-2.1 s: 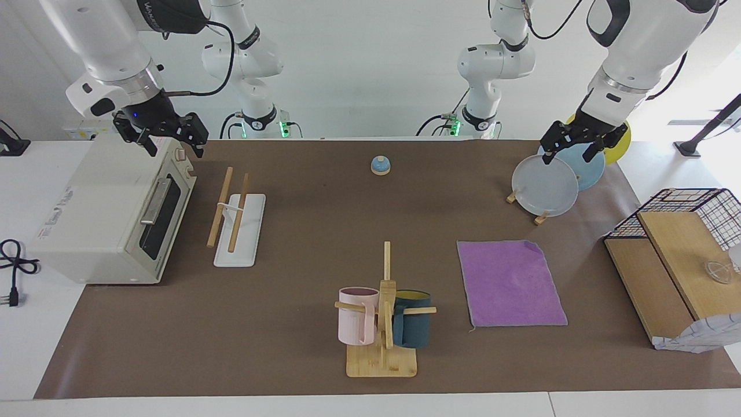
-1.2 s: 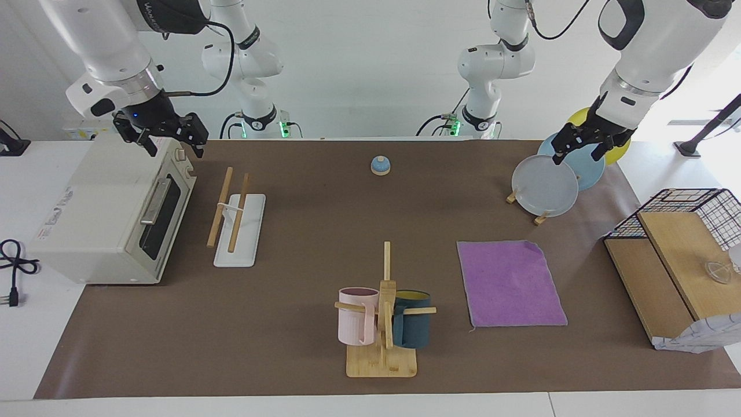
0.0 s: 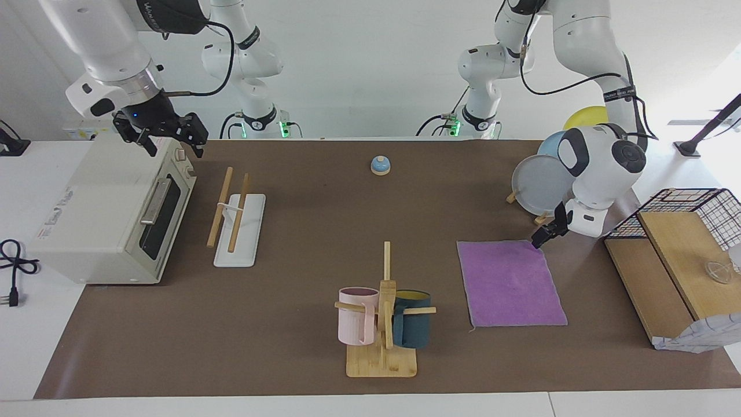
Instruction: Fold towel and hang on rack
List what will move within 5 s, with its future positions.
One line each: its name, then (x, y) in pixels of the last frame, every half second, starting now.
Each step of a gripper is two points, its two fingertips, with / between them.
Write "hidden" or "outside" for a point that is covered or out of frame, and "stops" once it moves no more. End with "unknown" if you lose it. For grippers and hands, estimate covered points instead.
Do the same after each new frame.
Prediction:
purple and grey towel: (511, 284) (511, 284) (511, 284) (511, 284) (511, 284) (510, 283) (490, 284) (477, 280) stops
robot's left gripper: (537, 247)/(559, 234) (530, 245)/(545, 232) (530, 245)/(540, 236) (533, 249)/(544, 240) (537, 245)/(538, 245) (538, 247)/(539, 246) (475, 239)/(476, 239) (451, 240)/(464, 242) (476, 242)/(507, 245) (469, 252)/(497, 255) (469, 253)/(494, 256)

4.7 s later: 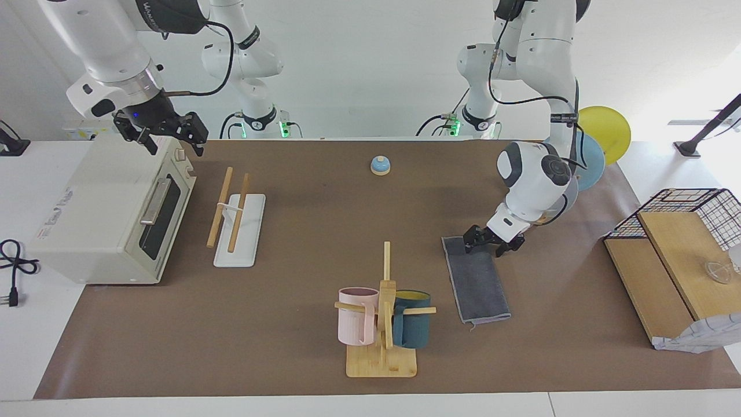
purple and grey towel: (476, 280) (476, 280) (476, 280) (477, 279) (478, 278) (477, 265) (465, 237) (448, 227) (423, 217) (410, 213) (406, 213)
robot's left gripper: (468, 252)/(496, 256) (469, 253)/(493, 256) (471, 252)/(489, 255) (476, 252)/(481, 253) (482, 250)/(483, 250) (480, 241)/(481, 241) (466, 226)/(467, 225) (442, 211)/(442, 210) (426, 202)/(425, 201) (418, 200)/(417, 199) (415, 199)/(414, 198)
robot's right gripper: (156, 151)/(199, 153) (158, 151)/(201, 153) (158, 151)/(201, 153) (159, 152)/(202, 153) (158, 152)/(201, 153) (161, 152)/(203, 154) (180, 149)/(218, 151) (221, 138)/(245, 150) (297, 143)/(298, 165) (362, 162)/(351, 186) (387, 189)/(377, 212)

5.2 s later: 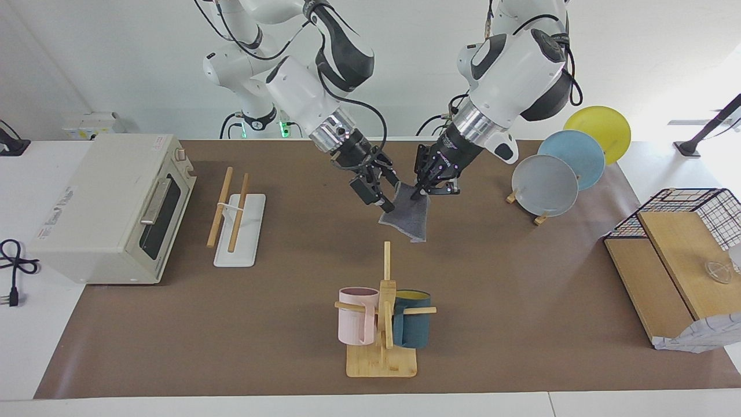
purple and grey towel: (406, 213) (403, 214) (406, 216) (401, 210) (346, 207) (269, 216) (235, 213) (220, 208) (224, 209) (231, 210) (236, 211)
robot's left gripper: (414, 199)/(414, 198) (408, 197)/(408, 196) (408, 197)/(408, 196) (413, 203)/(404, 187) (437, 212)/(427, 184) (491, 224)/(488, 200) (524, 222)/(541, 205) (542, 197)/(577, 190) (548, 168)/(585, 164) stops
robot's right gripper: (400, 189)/(392, 211) (407, 196)/(402, 212) (405, 206)/(405, 206) (403, 200)/(403, 201) (348, 188)/(349, 188) (259, 204)/(260, 204) (211, 200)/(212, 200) (190, 198)/(191, 198) (174, 194)/(202, 196) (157, 170)/(196, 173) (155, 149)/(197, 152)

